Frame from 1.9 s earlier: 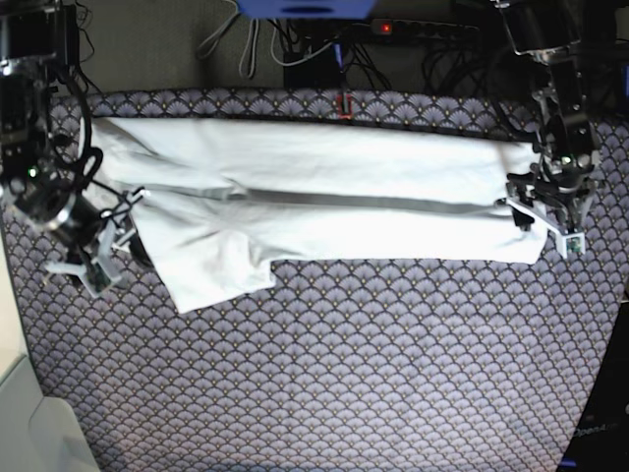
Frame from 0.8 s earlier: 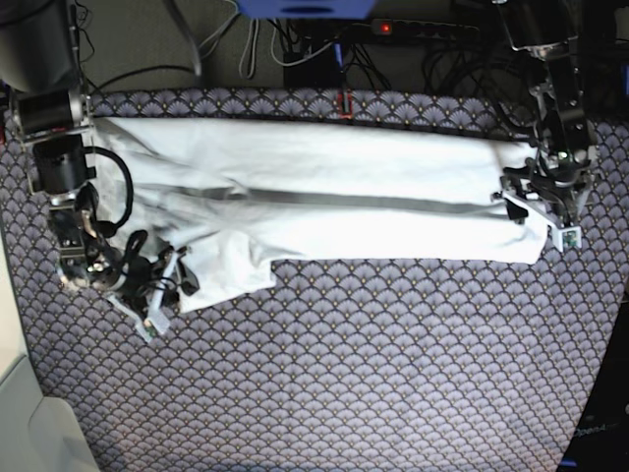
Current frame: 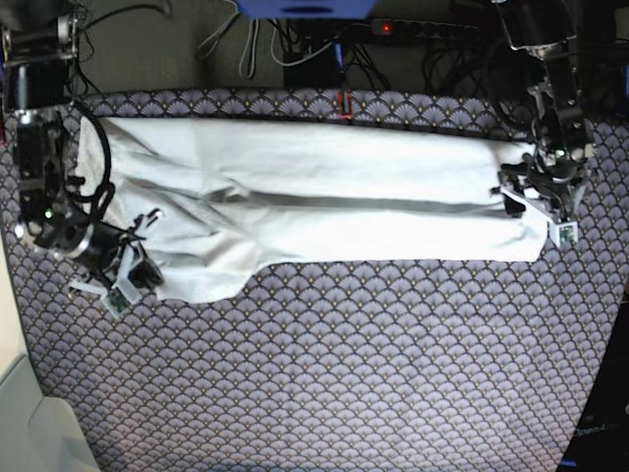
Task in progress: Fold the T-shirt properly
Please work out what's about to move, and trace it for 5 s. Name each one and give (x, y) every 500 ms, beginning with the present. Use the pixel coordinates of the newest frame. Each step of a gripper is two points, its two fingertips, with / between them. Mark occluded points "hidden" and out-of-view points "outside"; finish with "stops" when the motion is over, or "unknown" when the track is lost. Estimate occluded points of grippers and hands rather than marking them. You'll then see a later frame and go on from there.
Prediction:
robot's left gripper: (548, 207)/(513, 213) (547, 206)/(513, 213) (544, 208)/(509, 211) (544, 206)/(509, 209) (552, 223)/(515, 225) (548, 219)/(512, 222) (543, 208)/(509, 212) (519, 209)/(512, 210) (518, 209)/(514, 210) (546, 201)/(509, 204) (537, 202)/(502, 209)
robot's right gripper: (161, 281)/(159, 283) (139, 213)/(137, 214) (152, 185)/(147, 190) (112, 199)/(95, 208) (153, 199)/(128, 217) (169, 171)/(147, 185) (169, 176)/(147, 191) (169, 177)/(146, 191) (168, 177)/(146, 191) (168, 176)/(146, 191) (162, 176)/(140, 190)

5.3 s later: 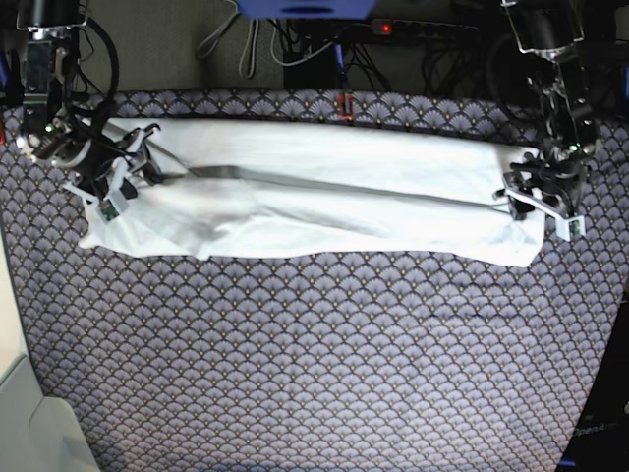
white T-shirt: (307, 190) (303, 193) (293, 194) (261, 193) (256, 191) (249, 190) (244, 189) stops
robot's left gripper: (531, 203)/(506, 209) (518, 213)/(514, 213) (481, 260)/(475, 260) (355, 221)/(350, 219) (337, 227)/(331, 226) (296, 212)/(291, 209) (269, 202)/(263, 199) (274, 214)/(236, 190) (358, 225)/(333, 214) (360, 213)/(326, 198) (364, 225)/(329, 209)
robot's right gripper: (159, 177)/(137, 191) (159, 177)/(137, 191) (159, 177)/(137, 191) (158, 180)/(136, 194) (163, 180)/(141, 194) (170, 181)/(149, 196) (167, 181)/(145, 196) (153, 191)/(132, 207) (94, 220)/(69, 233) (91, 205)/(54, 215) (98, 200)/(66, 202)

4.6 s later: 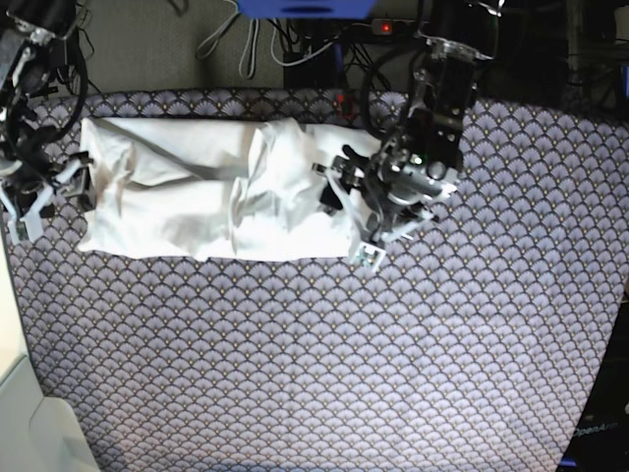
white T-shirt: (239, 190) (239, 190) (239, 190) (239, 190) (239, 190) (239, 189) (239, 189) (241, 190) (247, 189) (270, 189) (292, 190)
robot's left gripper: (362, 223)/(328, 207) (364, 225)/(329, 209) (364, 225)/(329, 209) (364, 223)/(329, 207) (363, 225)/(328, 209) (364, 226)/(329, 210) (361, 232)/(326, 216) (377, 258)/(337, 243) (435, 214)/(399, 209) (480, 229)/(444, 227) (520, 218)/(484, 218)
robot's right gripper: (93, 206)/(57, 213) (103, 198)/(71, 199) (112, 194)/(82, 193) (113, 200)/(84, 198) (122, 189)/(91, 189) (126, 187)/(123, 187) (124, 202)/(121, 203) (125, 199)/(121, 200) (143, 202)/(139, 204) (212, 203)/(208, 206) (294, 196)/(291, 200)

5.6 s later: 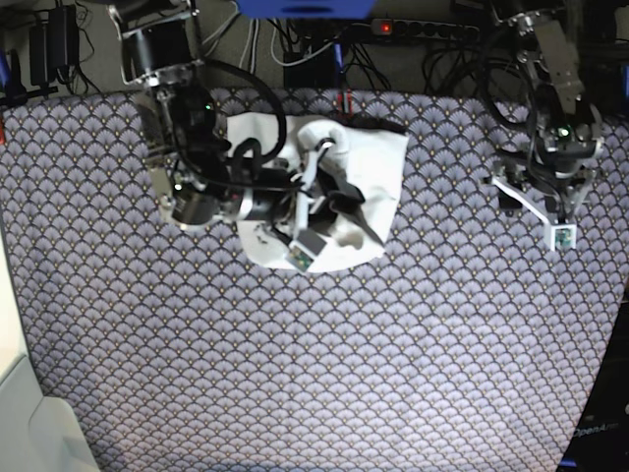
white T-shirt: (318, 191) (326, 193) (331, 196) (328, 197) stops
robot's left gripper: (542, 208)/(507, 210) (540, 205)/(505, 206) (540, 204)/(505, 206) (539, 200)/(504, 202) (540, 199)/(504, 201) (516, 216)/(481, 218) (493, 223)/(460, 225) (425, 224)/(394, 224) (404, 207)/(371, 206) (390, 199)/(358, 198) (391, 200)/(360, 201)
robot's right gripper: (358, 200)/(355, 203) (387, 209)/(375, 222) (407, 211)/(395, 223) (407, 213)/(390, 232) (399, 209)/(380, 235) (296, 247)/(282, 260) (292, 232)/(279, 240) (298, 226)/(285, 235) stops

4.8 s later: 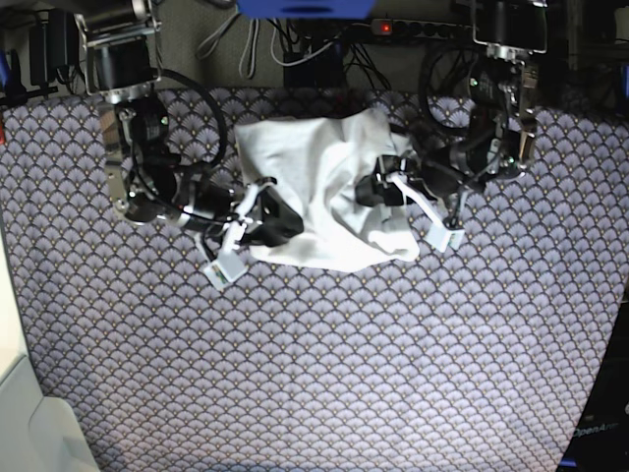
white T-shirt: (325, 193) (323, 196) (320, 197) (317, 209) (311, 227) (295, 239) (278, 245) (273, 244) stops
robot's left gripper: (392, 197)/(360, 197) (382, 203)/(353, 206) (356, 201)/(350, 201) (354, 234)/(348, 235) (319, 268)/(314, 265) (281, 276)/(277, 272) (267, 293)/(263, 287) (262, 281)/(259, 275) (271, 313)/(256, 265) (314, 358)/(281, 312) (386, 298)/(343, 266)
robot's right gripper: (300, 228)/(287, 237) (299, 228)/(286, 237) (299, 229)/(285, 237) (283, 230)/(270, 239) (276, 223)/(263, 232) (260, 213)/(247, 222) (232, 215)/(219, 224) (235, 209)/(221, 219) (234, 208)/(221, 218) (243, 222)/(229, 233) (233, 251)/(218, 261)

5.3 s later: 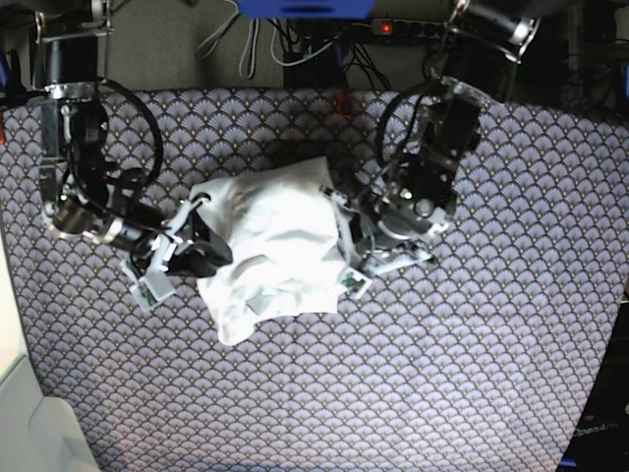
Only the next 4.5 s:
robot's left gripper: (352, 245)/(351, 244) (322, 276)/(321, 276) (323, 295)/(323, 295) (366, 310)/(366, 310) (377, 305)/(376, 305) (464, 258)/(464, 258) (469, 224)/(468, 224) (469, 225)/(469, 225) (468, 217)/(468, 217) (463, 238)/(463, 238)
robot's right gripper: (230, 259)/(215, 270) (218, 264)/(203, 274) (217, 234)/(203, 240) (208, 228)/(195, 233) (207, 256)/(201, 260) (244, 283)/(242, 283) (254, 274)/(253, 274) (281, 263)/(279, 264) (281, 220)/(280, 221) (254, 225)/(253, 226)

